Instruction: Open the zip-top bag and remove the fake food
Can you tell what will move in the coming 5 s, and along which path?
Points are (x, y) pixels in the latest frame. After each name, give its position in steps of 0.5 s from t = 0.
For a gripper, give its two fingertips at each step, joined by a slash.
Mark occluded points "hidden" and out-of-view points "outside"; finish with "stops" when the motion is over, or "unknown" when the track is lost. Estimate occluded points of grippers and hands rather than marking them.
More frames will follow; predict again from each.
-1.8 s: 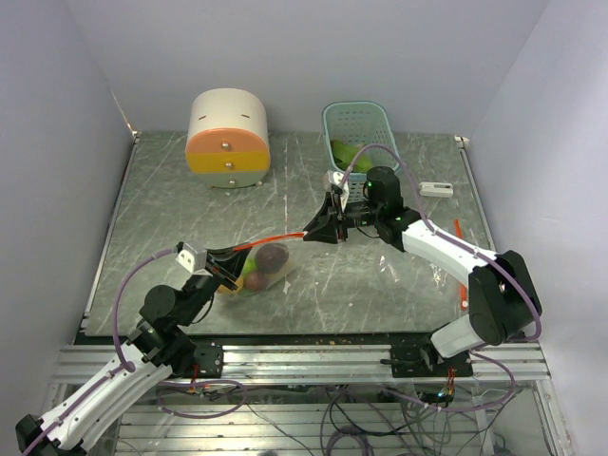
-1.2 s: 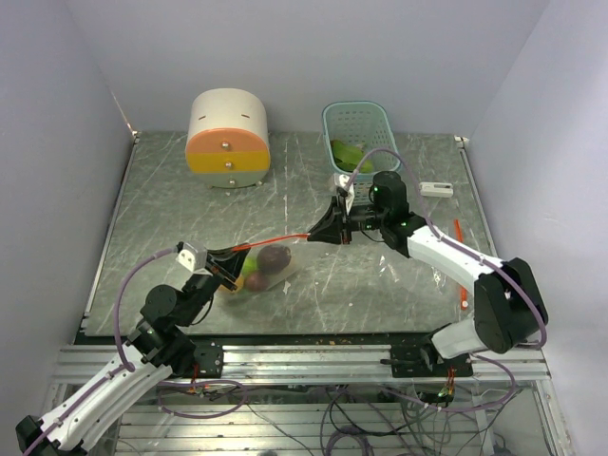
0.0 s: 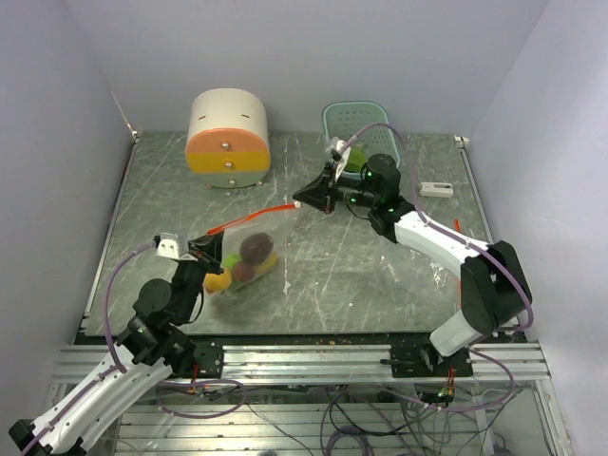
clear zip-top bag with orange zipper: (251, 249) (255, 257) (261, 268) (258, 270) (253, 272) (253, 272) (257, 273) (255, 271) stops
large dark red fake fruit: (256, 248) (254, 254) (256, 263) (257, 265) (258, 266) (258, 267) (255, 267) (254, 263) stops
small maroon fake fruit: (242, 273) (243, 279) (245, 287) (246, 288) (248, 288) (247, 289) (246, 290) hidden hidden hidden hidden
fake orange: (219, 279) (220, 281) (224, 284) (224, 285) (224, 285) (223, 285) (222, 287) (225, 290) (229, 293) stops
yellow fake starfruit: (267, 261) (267, 262) (268, 261) hidden hidden hidden hidden hidden (242, 249) stops
robot's left gripper: (221, 228)/(221, 228) (233, 240)/(233, 240) (249, 245)/(249, 245) (255, 254)/(255, 254) (254, 255)/(254, 255) (247, 252)/(258, 258) (233, 235)/(251, 243) (246, 244)/(264, 251) (253, 260)/(268, 267) (260, 266)/(273, 274) (260, 266)/(273, 274)
robot's right gripper: (294, 196)/(294, 195) (303, 220)/(303, 220) (304, 232)/(313, 224) (301, 251)/(312, 257) (285, 249)/(288, 261) (280, 260)/(280, 261) (290, 278)/(290, 278) (277, 276)/(278, 276) (276, 255)/(277, 255) (292, 257)/(298, 259) (297, 258)/(300, 262)

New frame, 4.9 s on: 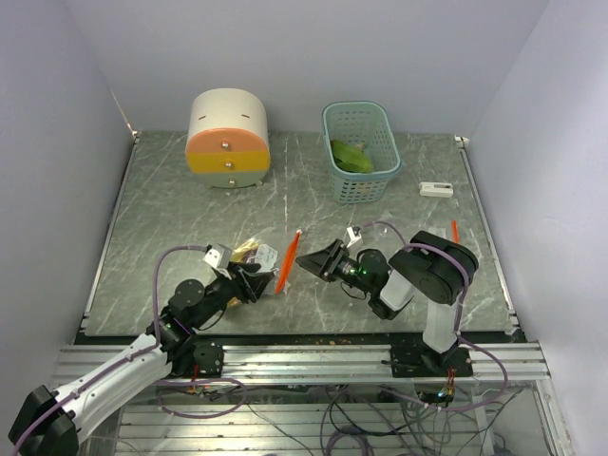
robot's left gripper: (260, 266)/(273, 274) (260, 267)/(273, 275) (260, 267)/(273, 275) (260, 268)/(273, 276) (259, 268)/(272, 276) (259, 268)/(272, 276) (259, 268)/(272, 276) (260, 263)/(271, 268) (276, 254)/(291, 262) (285, 258)/(301, 266) (285, 265)/(285, 265)
robot's right gripper: (297, 258)/(300, 262) (289, 257)/(291, 260) (292, 259)/(294, 262) (291, 253)/(294, 256) (288, 261)/(291, 264) (290, 262)/(293, 265) (292, 272)/(296, 276) (280, 260)/(282, 262) (284, 265)/(285, 265) (285, 268)/(287, 268) (289, 267)/(291, 267)

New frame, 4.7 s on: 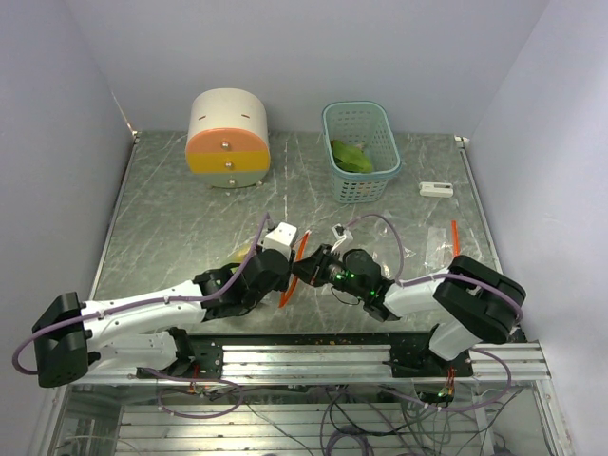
clear zip-top bag with orange zipper: (260, 273) (263, 269) (267, 268) (266, 269) (266, 269) (266, 270) (267, 271) (269, 272) (270, 273) (275, 273) (277, 273)
large dark red fake fruit: hidden hidden hidden hidden hidden (265, 260) (267, 261) (275, 261) (280, 263) (310, 246) (350, 173)
fake orange: hidden hidden (244, 302) hidden (243, 302) (244, 302) (244, 300) (252, 301) stops
yellow fake starfruit: (246, 255) (246, 255) hidden (247, 255) (248, 255) (250, 253) (253, 252) (259, 252) stops
robot's left gripper: (282, 262)/(291, 266) (281, 259)/(281, 259) (279, 254)/(279, 254) (283, 258)/(283, 258) (288, 261)/(288, 261) (252, 259)/(266, 260) (242, 257)/(242, 257) (262, 263)/(262, 263) (269, 266)/(269, 266) stops
robot's right gripper: (287, 266)/(288, 266) (297, 269)/(297, 269) (311, 272)/(314, 272) (305, 251)/(306, 251) (283, 264)/(283, 264) (274, 261)/(278, 260) (274, 260)/(279, 259) (271, 261)/(290, 255) (273, 268)/(294, 257) (296, 252)/(318, 244) (343, 181)/(370, 180)

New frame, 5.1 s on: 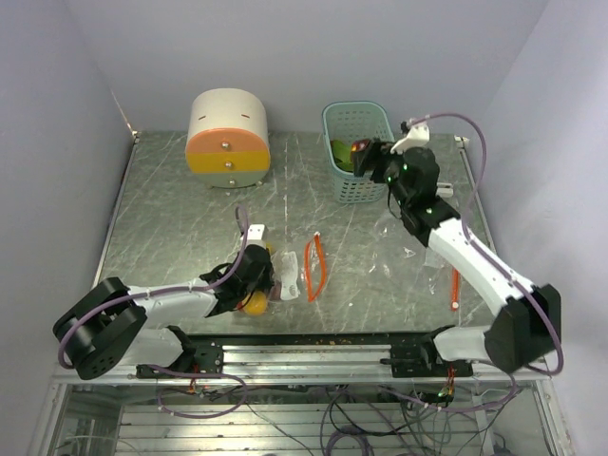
clear zip-top bag with orange zipper: (277, 274) (276, 281) (275, 283) (275, 283) (275, 282) (274, 283) (269, 283) (267, 285) (265, 288) (264, 293) (267, 298)
small maroon fake fruit: (272, 290) (270, 294) (269, 294) (267, 291) (268, 290) (267, 290) (264, 291) (265, 294) (265, 297) (271, 304) (289, 306)
fake orange: (255, 303) (251, 304) (249, 304) (249, 304) (249, 304) (248, 304) (245, 307) (245, 311) (243, 315) (240, 319) (241, 320)
yellow fake starfruit: (260, 253) (262, 252) (260, 249) (260, 250) (258, 252) (258, 253) (254, 255) (256, 257) (255, 260) (252, 265) (252, 265)
robot's left gripper: (272, 269)/(272, 269) (269, 272)/(275, 272) (261, 262)/(278, 263) (244, 267)/(261, 267) (245, 266)/(261, 265) (248, 267)/(258, 267) (254, 276)/(254, 276) (264, 282)/(264, 282) (260, 286)/(260, 286) (255, 286)/(256, 286) (252, 283)/(252, 283)
robot's right gripper: (356, 153)/(383, 155) (358, 140)/(390, 142) (362, 171)/(394, 169) (343, 269)/(366, 264) (333, 278)/(336, 277) (302, 289)/(306, 287) (277, 293)/(282, 289) (258, 292)/(271, 281) (257, 301)/(270, 287) (262, 317)/(276, 302) (270, 322)/(280, 309)

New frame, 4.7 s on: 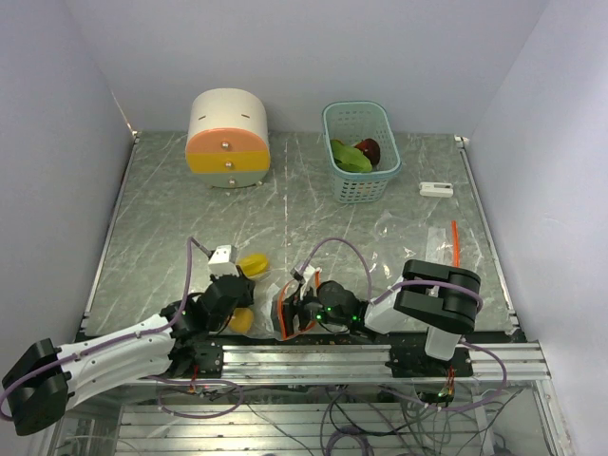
small maroon fake fruit: (281, 310) (296, 301) (320, 274) (349, 202) (352, 150) (342, 141) (346, 138) (353, 135) stops
fake orange: (240, 320) (242, 320) (244, 319) (245, 318) (245, 318) (242, 318) (240, 318) (237, 318) (231, 318) (228, 317) (252, 306)
robot's left gripper: (252, 282)/(253, 282) (252, 283)/(252, 283) (253, 283)/(253, 283) (253, 283)/(253, 283) (252, 280)/(252, 280) (248, 281)/(257, 280) (244, 279)/(261, 278) (225, 269)/(246, 264) (216, 274)/(237, 268) stops
robot's right gripper: (266, 323)/(279, 307) (280, 318)/(290, 308) (307, 280)/(320, 273) (343, 211)/(358, 209) (343, 146)/(359, 146) (335, 145)/(361, 143) (347, 165)/(373, 157) (311, 273)/(321, 267) (283, 300)/(298, 291) (277, 297)/(289, 291) (301, 275)/(301, 275)

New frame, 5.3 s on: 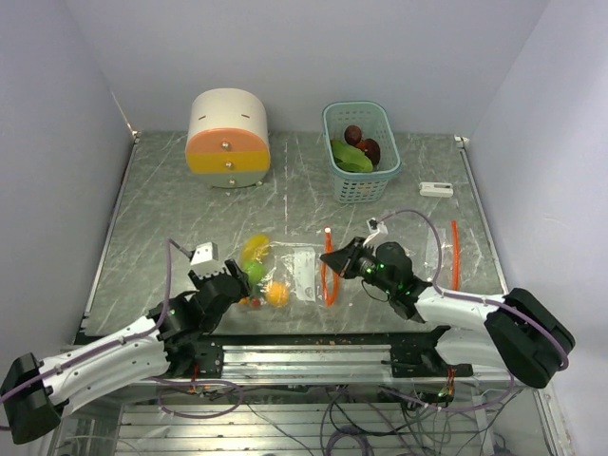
clear zip-top bag with orange zipper: (286, 271) (287, 271) (288, 269) (292, 268) (295, 275) (295, 276) (286, 275) (285, 276) (282, 276) (276, 274) (273, 274)
fake orange: (276, 294) (287, 290) (286, 289) (295, 287) (296, 295) (301, 292) (297, 290) (295, 287) (293, 287) (286, 288) (285, 289)
green fake fruit: (253, 272) (254, 269) (258, 273) (267, 277) (273, 280) (277, 282) (274, 284) (271, 283) (269, 283) (265, 282) (263, 282)
yellow fake starfruit: (255, 249) (256, 248) (256, 249) (259, 252) (266, 256) (269, 259) (266, 263) (266, 263) (264, 263) (257, 264) (255, 265)
robot's left gripper: (225, 280)/(246, 275) (239, 280)/(248, 278) (246, 277)/(246, 277) (255, 279)/(255, 279) (265, 275)/(265, 275) (265, 276)/(265, 276) (264, 276)/(264, 276) (259, 275)/(259, 275) stops
robot's right gripper: (321, 256)/(322, 256) (320, 256)/(329, 254) (334, 260)/(338, 260) (322, 268)/(323, 268) (308, 285)/(311, 287) (303, 284)/(310, 285) (281, 278)/(301, 269) (291, 283)/(309, 275) (290, 282)/(313, 270) (279, 273)/(302, 259) (271, 263)/(293, 246)

